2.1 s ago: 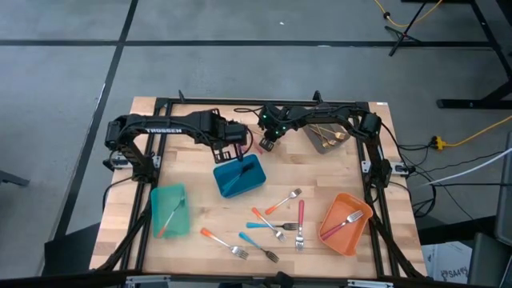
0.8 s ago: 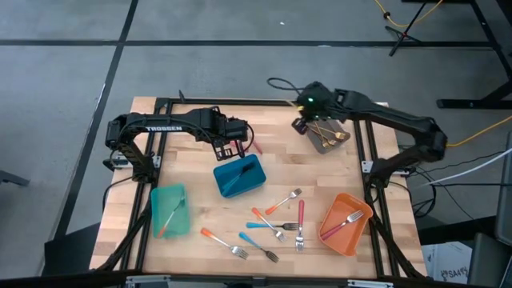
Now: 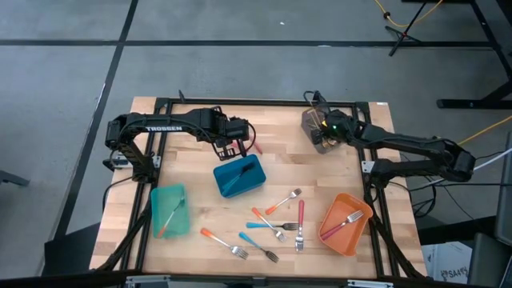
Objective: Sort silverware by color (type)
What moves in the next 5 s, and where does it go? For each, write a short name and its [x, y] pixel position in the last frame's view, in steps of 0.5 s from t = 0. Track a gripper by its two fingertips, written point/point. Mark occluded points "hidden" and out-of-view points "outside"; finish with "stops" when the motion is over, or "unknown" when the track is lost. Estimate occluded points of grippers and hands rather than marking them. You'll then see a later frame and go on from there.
robot's left gripper: [225, 131]/[226, 135] [225, 131]/[226, 135] [227, 131]/[228, 135] [227, 131]/[228, 135] [227, 131]/[229, 135] [227, 131]/[228, 135] [227, 131]/[228, 135] [227, 131]/[229, 135] [242, 131]/[244, 136] [237, 126]/[239, 129] [225, 135]/[226, 138]
robot's right gripper: [321, 126]/[321, 125] [325, 131]/[325, 131] [326, 132]/[326, 132] [326, 136]/[326, 136] [326, 136]/[326, 136] [325, 136]/[326, 136] [324, 136]/[327, 136] [324, 136]/[327, 136] [322, 137]/[325, 137] [322, 133]/[325, 133] [321, 130]/[324, 130]

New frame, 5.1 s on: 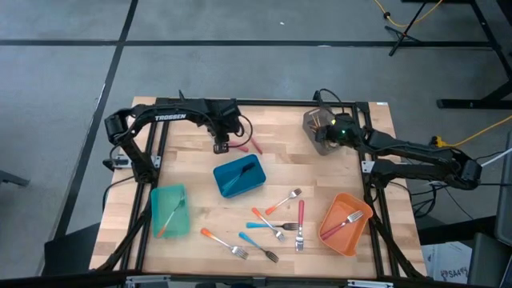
pink-handled fork: [230, 142] [230, 142] [230, 142] [230, 142] [230, 142] [229, 139] [234, 140] [250, 145] [261, 152] [266, 158] [266, 158]
robot's left gripper: [228, 137]/[228, 141] [231, 139]/[231, 143] [229, 141]/[228, 144] [228, 140]/[227, 144] [227, 142]/[227, 145] [228, 142]/[227, 143] [234, 139]/[233, 140] [249, 143]/[248, 145] [258, 148]/[257, 150] [264, 156]/[263, 157] [263, 154]/[263, 155]
robot's right gripper: [319, 128]/[322, 128] [308, 121]/[310, 121] [308, 121]/[310, 121] [308, 122]/[311, 121] [308, 122]/[310, 122] [308, 122]/[310, 122] [303, 120]/[304, 119] [301, 120]/[302, 119] [289, 134]/[289, 132] [272, 149]/[274, 145] [267, 159]/[270, 156]

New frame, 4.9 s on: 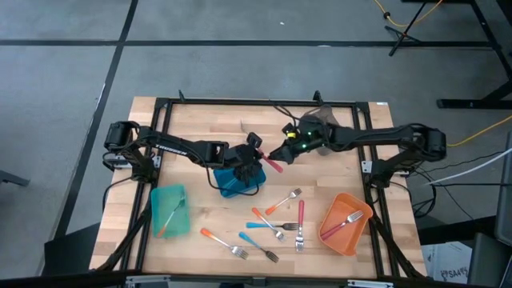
pink-handled fork: [266, 158] [266, 158] [266, 158] [266, 158] [266, 158] [266, 157] [267, 152] [278, 132] [279, 133] [277, 140] [274, 146]
robot's left gripper: [263, 154]/[263, 155] [263, 154]/[263, 155] [263, 154]/[263, 155] [263, 154]/[263, 155] [263, 153]/[263, 155] [263, 155]/[262, 157] [260, 152]/[260, 154] [253, 144]/[253, 146] [272, 146]/[272, 148] [272, 143]/[273, 145] [274, 145]/[275, 154]
robot's right gripper: [268, 158]/[270, 155] [268, 162]/[271, 159] [267, 169]/[269, 166] [268, 167]/[269, 166] [269, 166]/[269, 166] [272, 165]/[272, 165] [273, 162]/[273, 162] [284, 144]/[285, 144] [296, 138]/[297, 137] [285, 148]/[285, 148] [273, 155]/[273, 155]

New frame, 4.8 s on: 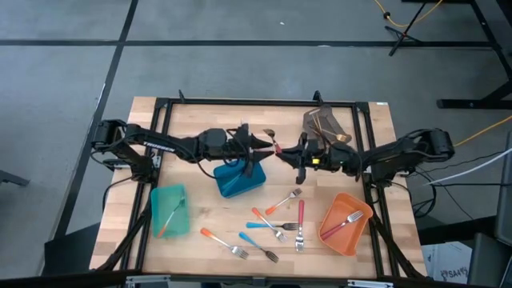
pink-handled fork: [275, 145] [273, 149] [273, 149] [273, 149] [273, 150] [275, 158] [303, 185] [322, 206] [327, 218] [327, 216] [325, 213]
robot's left gripper: [273, 145]/[274, 152] [274, 142]/[275, 151] [274, 145]/[275, 148] [274, 146]/[274, 147] [274, 146]/[274, 147] [276, 153]/[276, 154] [307, 179]/[307, 180] [328, 207]/[327, 208] [331, 215]/[331, 216] [330, 212]/[330, 213] [329, 205]/[329, 206]
robot's right gripper: [276, 153]/[276, 153] [273, 156]/[273, 156] [273, 156]/[273, 155] [273, 157]/[273, 154] [278, 160]/[279, 152] [307, 141]/[309, 133] [320, 126]/[324, 119] [322, 122]/[327, 116] [322, 122]/[327, 116] [316, 146]/[316, 140] [332, 165]/[328, 160]

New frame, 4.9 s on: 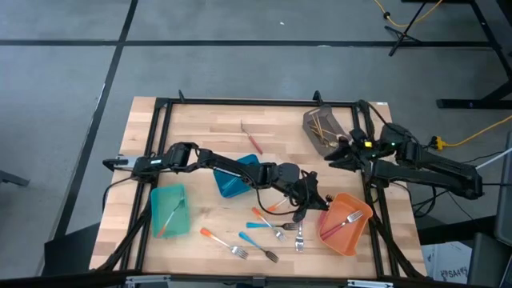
pink-handled fork: [325, 212] [327, 216] [326, 221] [326, 222] [325, 222] [325, 221] [326, 221] [328, 222] [335, 226] stops
robot's left gripper: [329, 207]/[329, 208] [331, 211]/[331, 212] [331, 219]/[330, 220] [329, 222]/[329, 223] [330, 219]/[329, 222] [331, 215]/[330, 218] [332, 210]/[331, 213] [333, 202]/[332, 210] [333, 195]/[333, 205] [333, 188]/[332, 197] [324, 171]/[324, 180]
robot's right gripper: [329, 164]/[325, 159] [331, 154]/[329, 149] [325, 153]/[323, 147] [321, 153]/[320, 148] stops

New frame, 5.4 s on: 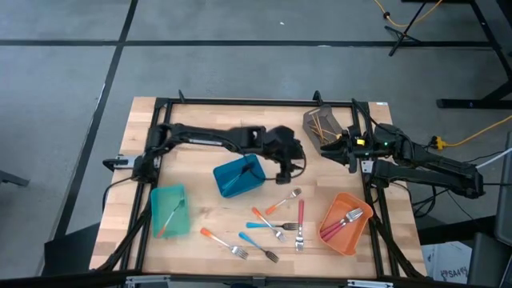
orange-handled fork: [283, 202] [283, 202] [283, 202] [283, 202] [283, 202] [283, 202] [283, 200] [282, 195] [281, 190] hidden hidden
robot's left gripper: [303, 158]/[303, 168] [270, 127]/[271, 137] [241, 151]/[242, 160] [243, 163]/[244, 172] [244, 164]/[245, 173] [244, 164]/[245, 173] [245, 164]/[245, 172] [245, 164]/[245, 172] [245, 164]/[246, 172] [248, 170]/[249, 178] [247, 169]/[249, 176]
robot's right gripper: [321, 154]/[320, 149] [309, 157]/[308, 151] [294, 190]/[291, 182] [288, 201]/[285, 192] [288, 202]/[286, 194] [289, 203]/[286, 194] [289, 202]/[287, 195] [289, 200]/[288, 198] [291, 194]/[291, 194] [274, 173]/[274, 173] [256, 166]/[256, 166]

